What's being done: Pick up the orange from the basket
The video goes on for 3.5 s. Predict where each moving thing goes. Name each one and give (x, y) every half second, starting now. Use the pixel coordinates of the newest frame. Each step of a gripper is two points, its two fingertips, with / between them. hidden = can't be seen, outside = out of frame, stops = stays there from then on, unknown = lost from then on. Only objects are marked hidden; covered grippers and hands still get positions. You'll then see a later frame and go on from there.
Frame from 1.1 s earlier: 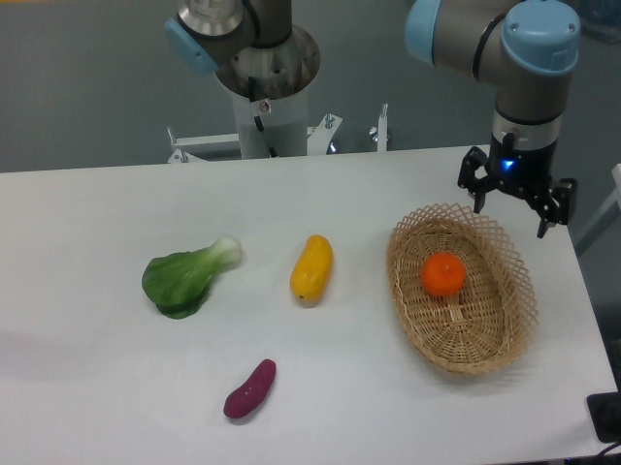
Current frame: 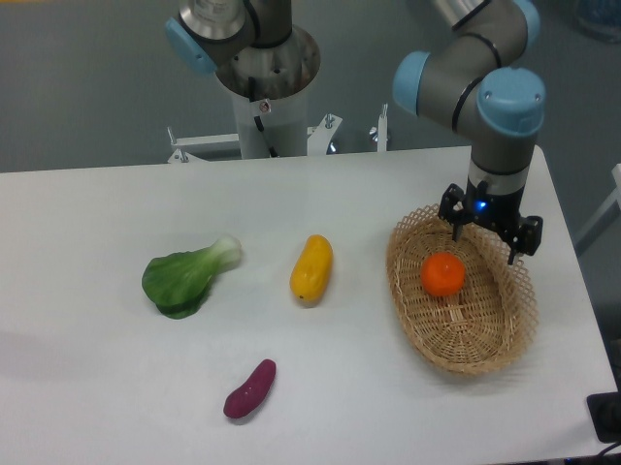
orange: (442, 274) (442, 274) (442, 274) (442, 274) (445, 276) (456, 279) (439, 295) (424, 310)
gripper: (511, 262)/(460, 240) (491, 265)/(440, 248) (478, 274)/(426, 260) (472, 280)/(421, 266) (464, 285)/(423, 273) (474, 285)/(442, 277) (491, 298)/(451, 294) (438, 314)/(395, 314)

